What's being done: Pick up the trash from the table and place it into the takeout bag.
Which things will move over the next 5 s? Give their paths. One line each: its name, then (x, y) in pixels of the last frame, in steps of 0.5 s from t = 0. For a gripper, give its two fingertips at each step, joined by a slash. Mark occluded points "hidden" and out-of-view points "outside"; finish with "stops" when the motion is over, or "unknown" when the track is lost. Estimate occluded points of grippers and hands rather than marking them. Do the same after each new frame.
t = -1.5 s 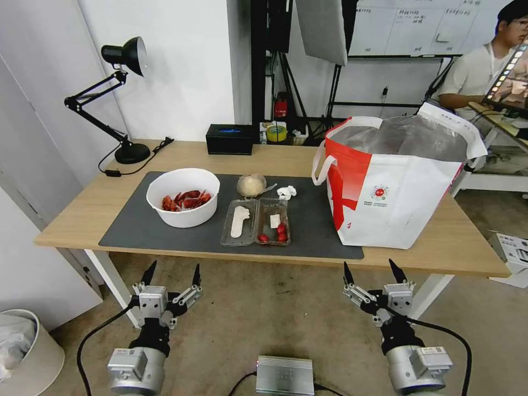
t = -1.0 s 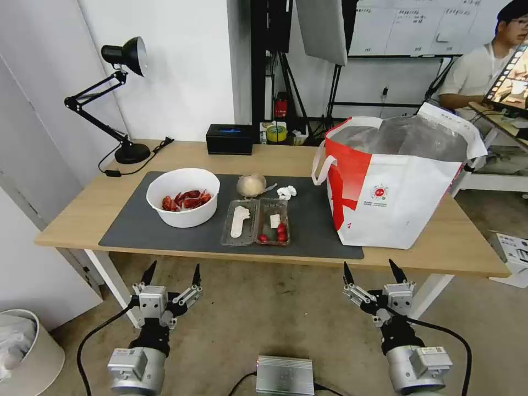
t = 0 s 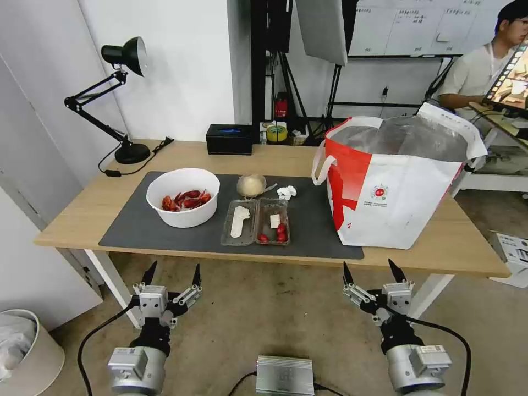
robot's left gripper: (154, 264)/(199, 266) (176, 278)/(215, 272) (193, 285)/(230, 277) (190, 283)/(227, 275) (189, 282)/(226, 273) (204, 270)/(235, 256) (231, 266)/(251, 244) (241, 255)/(257, 230) (244, 253)/(261, 228) (244, 249)/(261, 224) (241, 246)/(257, 220)
robot's right gripper: (390, 263)/(345, 265) (365, 261)/(328, 270) (363, 261)/(327, 269) (362, 261)/(325, 270) (361, 260)/(324, 269) (354, 252)/(318, 259) (354, 252)/(318, 259) (356, 253)/(320, 260) (362, 254)/(325, 260) stops

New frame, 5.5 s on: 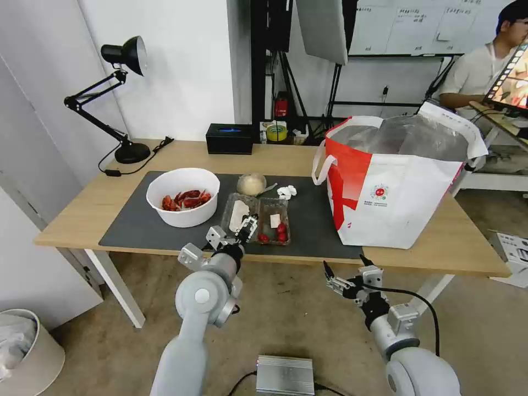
clear plastic clamshell food box: (257, 219) (260, 215) (265, 216) (269, 218) (274, 219) stops
robot's left gripper: (242, 241)/(257, 215) (242, 233)/(256, 207) (244, 229)/(258, 203) (249, 227)/(264, 202) (263, 223)/(279, 199) (262, 218)/(281, 194) (255, 205)/(272, 195) (255, 200)/(259, 201) (261, 213)/(262, 214) (263, 218)/(264, 218) (268, 223)/(269, 223)
robot's right gripper: (361, 257)/(325, 263) (360, 258)/(324, 264) (361, 259)/(325, 265) (364, 262)/(326, 268) (374, 266)/(335, 271) (381, 267)/(341, 272) (379, 264)/(339, 269) (377, 258)/(338, 263) (373, 243)/(339, 244) (351, 233)/(326, 225) (336, 234)/(313, 224)

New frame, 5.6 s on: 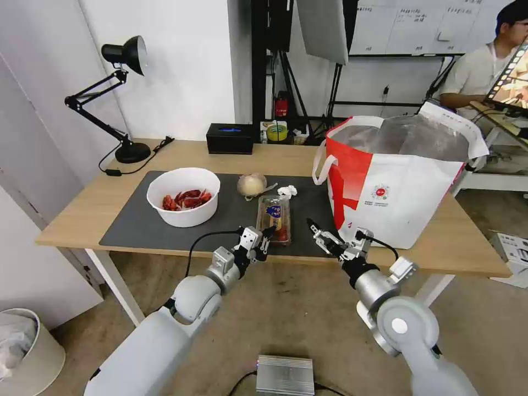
clear plastic clamshell food box: (274, 219) (274, 219) (274, 219) (274, 219) (274, 219) (272, 219) (268, 219) (265, 219) (265, 217) (269, 202) (287, 150)
robot's left gripper: (275, 227)/(275, 227) (275, 228)/(276, 228) (274, 228)/(274, 228) (273, 227)/(273, 227) (274, 227)/(274, 228) (276, 228)/(276, 228) (275, 227)/(275, 228) (275, 227)/(275, 227) (268, 222)/(268, 222) (244, 222)/(244, 222) (219, 226)/(235, 231)
robot's right gripper: (328, 232)/(307, 220) (315, 220)/(296, 207) (302, 218)/(282, 205) (294, 221)/(273, 208) (284, 220)/(263, 207) (281, 218)/(259, 205) (276, 216)/(262, 208) (275, 212)/(272, 211) (274, 211)/(274, 211) (274, 195)/(274, 195) (298, 124)/(298, 124)

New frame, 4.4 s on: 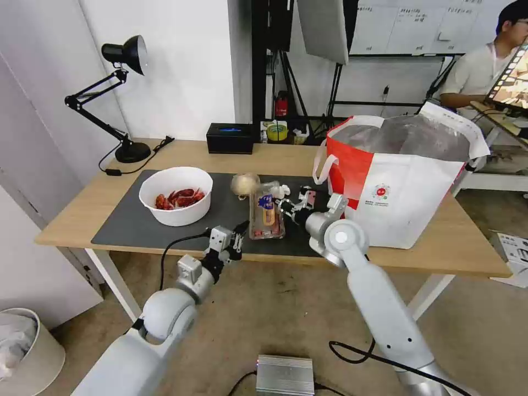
clear plastic clamshell food box: (266, 211) (277, 165) (324, 89) (401, 92) (415, 121) (414, 142) hidden hidden hidden hidden hidden
robot's left gripper: (248, 221)/(249, 221) (223, 226)/(235, 231) (201, 226)/(232, 235) (207, 226)/(241, 236) (209, 224)/(244, 235) (218, 226)/(252, 239) (219, 225)/(253, 238) (217, 224)/(251, 237) (212, 223)/(247, 235) (205, 222)/(239, 234) (200, 234)/(234, 246)
robot's right gripper: (273, 200)/(273, 200) (288, 147)/(288, 147) (334, 77)/(334, 77) (419, 78)/(419, 78) (431, 105)/(431, 105) (434, 129)/(431, 127) (443, 129)/(425, 117) (431, 112)/(406, 96) (365, 150)/(339, 152) (353, 196)/(322, 209) (354, 226)/(323, 235)

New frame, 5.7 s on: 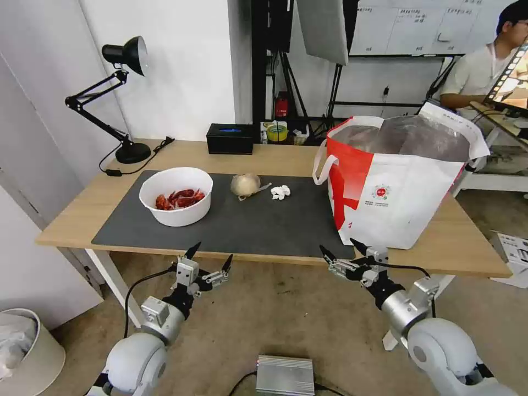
crumpled white tissue: (280, 191) (280, 191) (280, 191) (280, 191) (280, 191) (280, 191) (280, 191) (280, 191) (280, 191) (278, 187) (267, 177)
robot's right gripper: (350, 241)/(321, 248) (347, 243)/(318, 250) (326, 226)/(299, 232) (303, 196)/(274, 200) (297, 180)/(268, 184) (294, 186)/(266, 189) (293, 187)/(265, 190) (296, 190)/(269, 192) (291, 192)/(277, 193) (279, 190)/(279, 190) (266, 180)/(266, 180)

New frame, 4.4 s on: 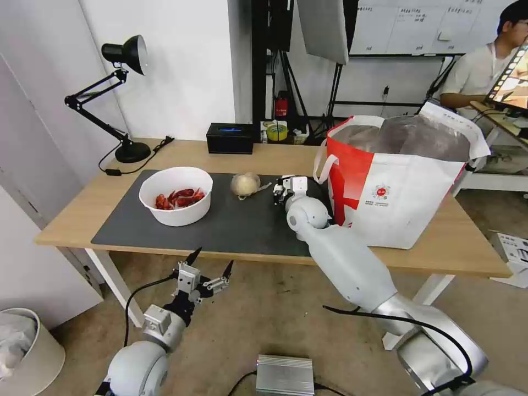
crumpled white tissue: (280, 189) (269, 179) (329, 143) (393, 112) (401, 121) hidden hidden hidden hidden hidden hidden
robot's left gripper: (199, 250)/(233, 262) (197, 250)/(231, 262) (197, 251)/(232, 263) (208, 250)/(242, 263) (209, 250)/(243, 263) (210, 249)/(244, 263) (210, 247)/(244, 260) (202, 244)/(237, 257) stops
robot's right gripper: (281, 191)/(280, 191) (268, 186)/(268, 186) (325, 132)/(325, 132) (394, 117)/(394, 117) (406, 126)/(391, 125) (418, 129)/(382, 127) (396, 114)/(360, 112) (348, 169)/(315, 177) (352, 226)/(318, 233) (358, 256)/(323, 259) (360, 267)/(324, 269)

